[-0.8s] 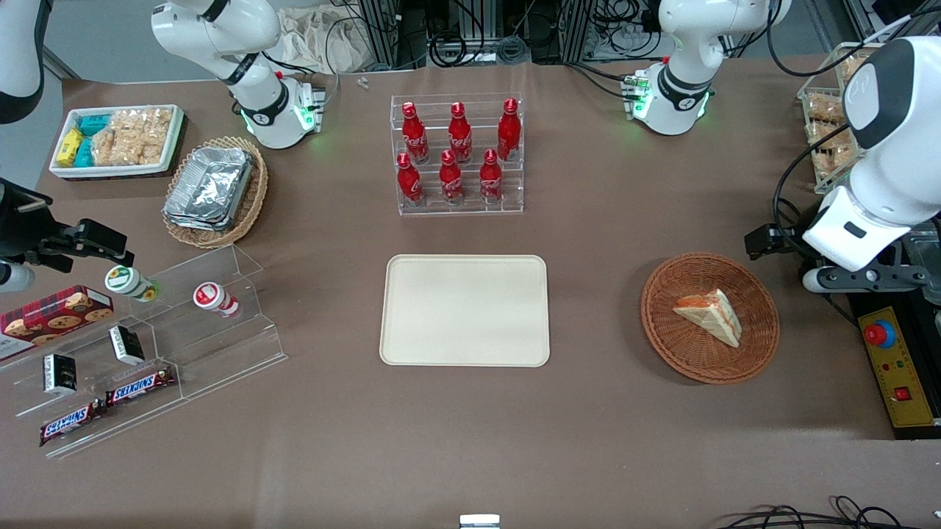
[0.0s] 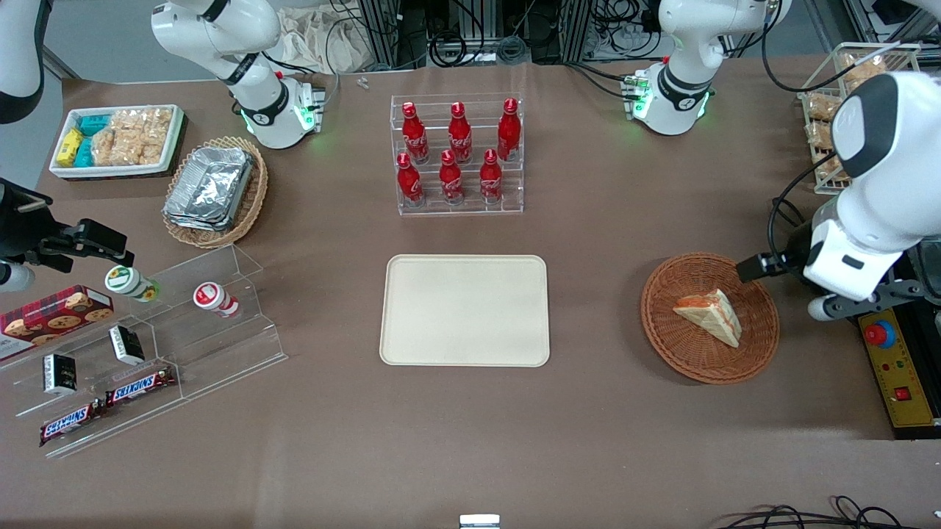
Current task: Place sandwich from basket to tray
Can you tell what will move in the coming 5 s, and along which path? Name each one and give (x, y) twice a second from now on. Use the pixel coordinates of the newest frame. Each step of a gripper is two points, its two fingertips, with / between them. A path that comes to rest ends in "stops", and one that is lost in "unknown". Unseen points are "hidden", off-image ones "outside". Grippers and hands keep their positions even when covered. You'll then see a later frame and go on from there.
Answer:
triangular sandwich: (712, 314) (712, 314) (712, 314) (712, 314) (712, 314) (711, 316) (717, 314) (741, 294) (708, 269) (614, 267) hidden
gripper: (745, 287)/(796, 274) (726, 307)/(764, 284) (716, 324)/(745, 297) (721, 322)/(748, 295) (714, 325)/(737, 296) (712, 329)/(726, 304) (716, 328)/(722, 316) (752, 301)/(758, 293) (726, 275)/(735, 269) (608, 263)/(617, 259) (543, 284)/(551, 282)

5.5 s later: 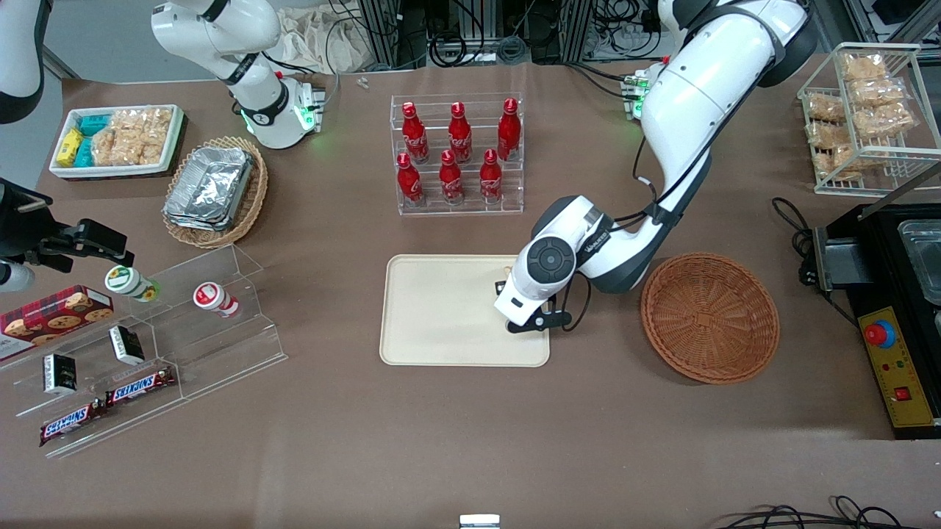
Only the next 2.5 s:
gripper: (520, 293)/(528, 292) (521, 302)/(528, 300) (515, 313)/(546, 307) (556, 312)/(599, 301) (639, 280)/(690, 270) (715, 240)/(768, 236)

